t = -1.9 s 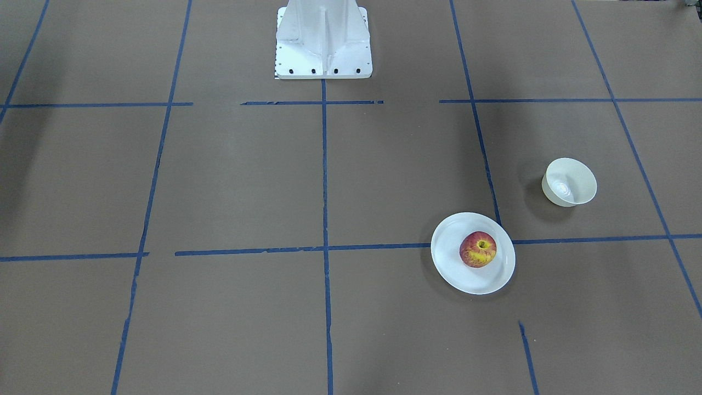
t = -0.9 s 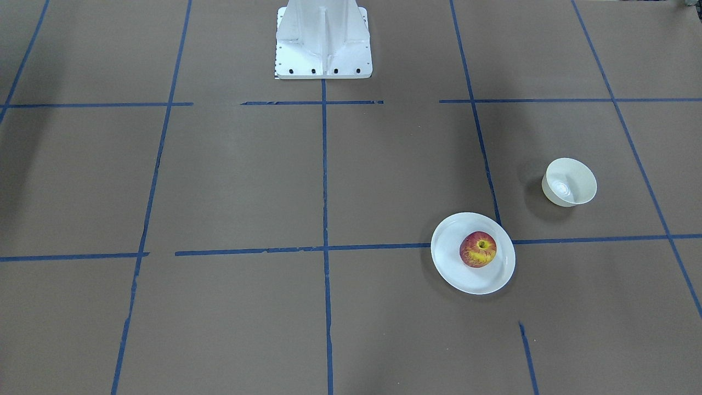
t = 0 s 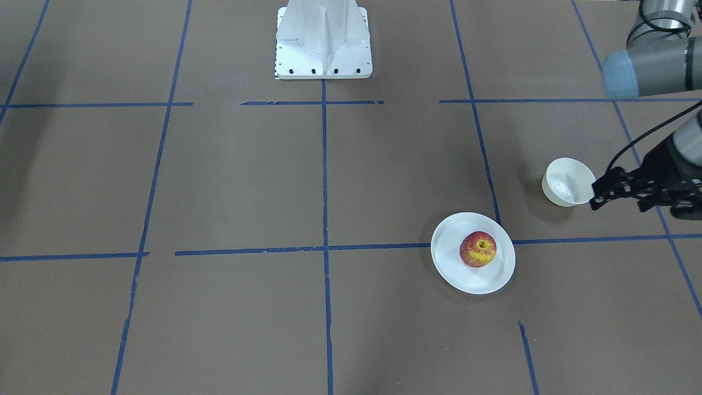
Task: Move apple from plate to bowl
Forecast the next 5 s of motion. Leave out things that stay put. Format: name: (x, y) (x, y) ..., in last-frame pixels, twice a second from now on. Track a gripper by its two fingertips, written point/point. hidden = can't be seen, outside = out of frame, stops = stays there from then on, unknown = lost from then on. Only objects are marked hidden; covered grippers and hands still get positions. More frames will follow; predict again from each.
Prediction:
red and yellow apple: (478, 249) (478, 249) (478, 249) (478, 249) (476, 250) (478, 249) (505, 239) (531, 229) (559, 216) (593, 184) (600, 170)
robot's left gripper: (643, 208)/(596, 206) (541, 238)/(501, 243) (505, 250)/(468, 259) (499, 253)/(463, 263) (502, 254)/(465, 264) (489, 249)/(453, 257) (486, 249)/(456, 256) (507, 248)/(480, 253) (574, 212)/(541, 213) (617, 167)/(584, 168) (604, 172)/(576, 175)

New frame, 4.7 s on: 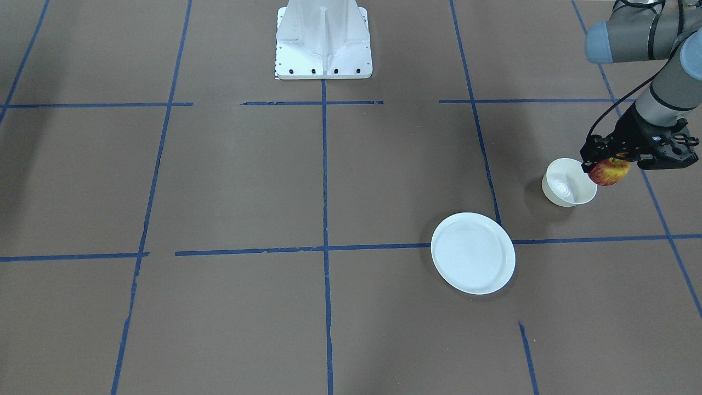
red and yellow apple: (609, 169) (592, 172) (574, 174) (570, 176) (568, 176) (563, 173) stops
robot's left gripper: (618, 167)/(587, 170) (590, 173)/(563, 176) (583, 173)/(556, 176) (583, 175)/(557, 178) (586, 174)/(555, 178) (597, 174)/(560, 176) (663, 176)/(620, 174) outside/(698, 148) outside outside outside

